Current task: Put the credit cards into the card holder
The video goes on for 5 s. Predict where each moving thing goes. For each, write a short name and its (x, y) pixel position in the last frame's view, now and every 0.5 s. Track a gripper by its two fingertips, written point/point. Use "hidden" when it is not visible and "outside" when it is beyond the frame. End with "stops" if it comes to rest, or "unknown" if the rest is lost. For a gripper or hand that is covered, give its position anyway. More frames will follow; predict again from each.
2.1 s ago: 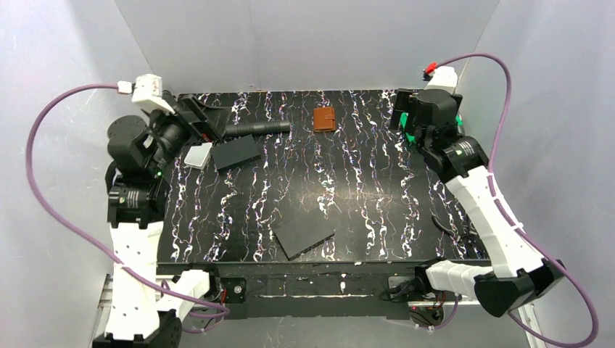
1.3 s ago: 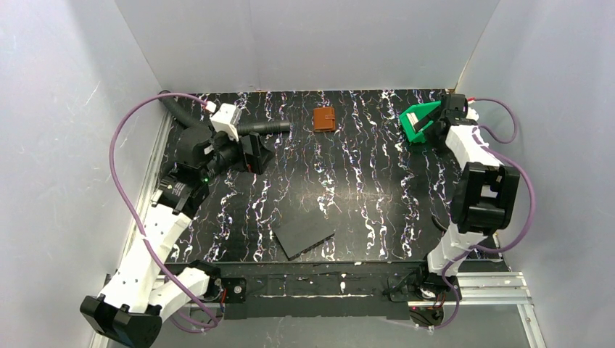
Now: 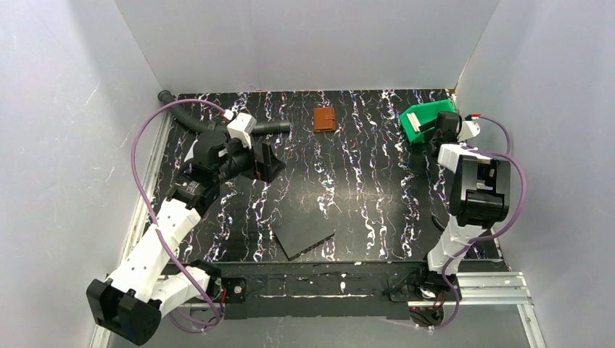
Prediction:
green plastic bin with cards: (429, 121) (429, 121) (429, 121) (429, 121) (428, 122) (428, 122) (428, 123) (430, 126) (426, 141) (418, 161) (424, 176)
robot's right gripper: (427, 129)/(435, 145) (427, 125)/(433, 138) (427, 127)/(432, 137) (428, 129)/(432, 137) (434, 133)/(436, 138) (431, 132)/(437, 144) (431, 135)/(433, 140) (435, 144)/(436, 146) (430, 158)/(431, 160) (431, 182)/(433, 185) (428, 187)/(436, 195)

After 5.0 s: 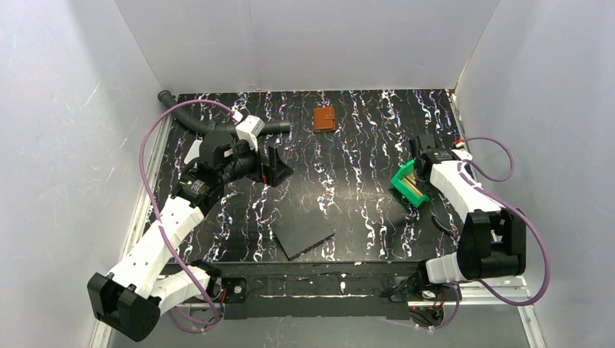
brown leather card holder: (324, 119) (324, 119) (324, 119) (324, 119) (320, 120) (315, 133) (320, 155) (322, 165) (325, 174) (328, 194) (327, 190)
robot's left gripper: (271, 160)/(293, 169) (271, 160)/(293, 170) (269, 162)/(292, 170) (269, 164)/(292, 172) (269, 164)/(293, 172) (273, 168)/(295, 174) (284, 178)/(299, 170) (292, 189)/(305, 183) (288, 186)/(311, 191) (307, 183)/(322, 210) (320, 188)/(322, 190)
robot's right gripper: (431, 192)/(433, 194) (420, 174)/(439, 186) (338, 131)/(362, 132) (323, 117)/(342, 122) (323, 109)/(331, 114) (323, 129)/(323, 129) (323, 151)/(323, 151) (324, 165)/(324, 165) (338, 175)/(338, 175) (340, 189)/(340, 189) (337, 182)/(341, 191)

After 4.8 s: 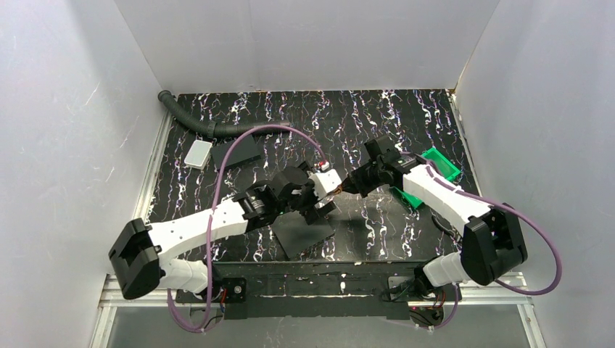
brown leather card holder: (329, 193) (325, 185) (324, 182) (322, 182) (323, 168) (320, 161) (312, 165) (307, 172) stops
robot's left gripper: (310, 180)/(325, 206) (319, 186)/(320, 188) (319, 183)/(319, 183) (317, 186)/(317, 186) (315, 177)/(319, 175) (318, 160)/(320, 157) (312, 160)/(313, 159) (303, 167)/(304, 166) (305, 172)/(306, 171) stops
robot's right gripper: (339, 188)/(339, 188) (335, 175)/(346, 193) (327, 182)/(338, 178) (324, 187)/(327, 182) (330, 179)/(330, 179) (330, 166)/(330, 166) (336, 162)/(351, 161) (320, 172)/(328, 168) (307, 173)/(316, 168) (306, 175)/(313, 172) (313, 169)/(315, 168)

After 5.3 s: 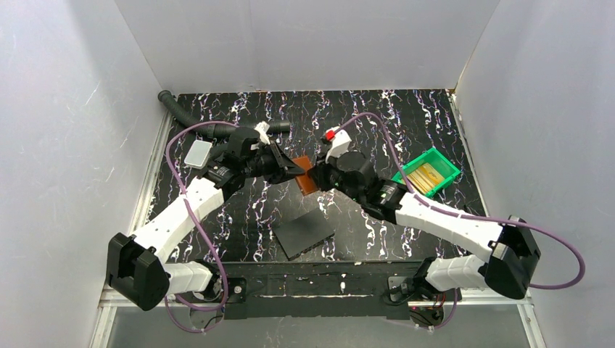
brown leather card holder: (307, 175) (306, 177) (307, 178) (313, 179) (325, 178) (342, 174) (333, 177) stops
robot's left gripper: (303, 172)/(304, 171) (300, 177)/(301, 176) (303, 175)/(304, 174) (304, 176)/(305, 176) (304, 182)/(311, 179) (300, 181)/(316, 174) (301, 188)/(314, 181) (303, 192)/(314, 184) (315, 183)/(324, 175) (322, 177)/(324, 175) (323, 174)/(324, 174)
robot's right gripper: (310, 170)/(312, 169) (329, 164)/(333, 165) (312, 180)/(327, 171) (327, 173)/(329, 173) (340, 168)/(340, 168) (342, 175)/(342, 175) (331, 167)/(331, 167) (351, 167)/(351, 167) (363, 174)/(363, 174) (366, 175)/(366, 175) (354, 171)/(366, 173)

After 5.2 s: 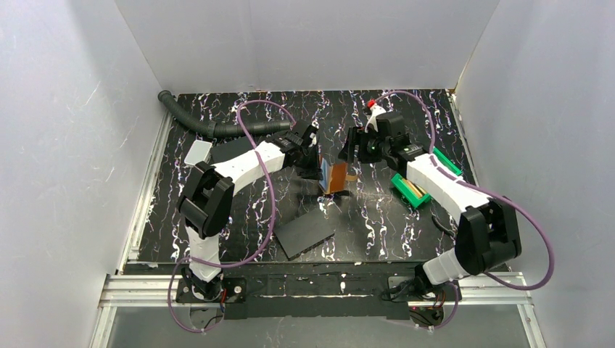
brown leather card holder: (334, 177) (333, 179) (332, 182) (328, 183) (322, 181) (316, 179) (313, 177) (308, 178) (305, 179) stops
robot's left gripper: (320, 178)/(321, 177) (319, 180)/(327, 178) (318, 184)/(336, 180) (324, 184)/(330, 183) (319, 183)/(320, 183) (303, 181)/(304, 181) (302, 182)/(303, 182) (296, 182)/(297, 182) (286, 192)/(297, 185) (284, 186)/(297, 177) (278, 190)/(285, 187)
robot's right gripper: (339, 156)/(356, 156) (338, 185)/(341, 185) (336, 182)/(338, 182) (330, 177)/(332, 177) (326, 178)/(335, 181) (323, 177)/(328, 179) (317, 177)/(322, 180) (298, 177)/(304, 179) (296, 182)/(302, 184) (292, 183)/(300, 184) (295, 181)/(307, 182)

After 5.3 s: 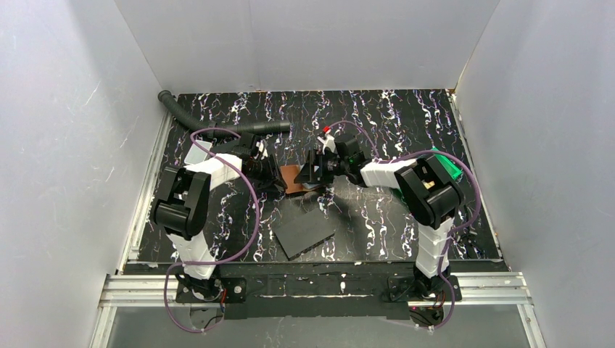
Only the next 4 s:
robot's left gripper: (278, 190)/(285, 186) (280, 190)/(287, 186) (281, 185)/(293, 179) (293, 167)/(294, 167) (295, 183)/(295, 183) (293, 184)/(294, 183) (292, 185)/(294, 184) (292, 185)/(294, 184) (293, 181)/(298, 179)
robot's right gripper: (295, 180)/(307, 181) (293, 179)/(297, 180) (295, 184)/(297, 185) (297, 185)/(297, 185) (304, 172)/(305, 172) (315, 175)/(315, 175) (309, 172)/(311, 172) (316, 176)/(317, 177) (316, 174)/(317, 175)

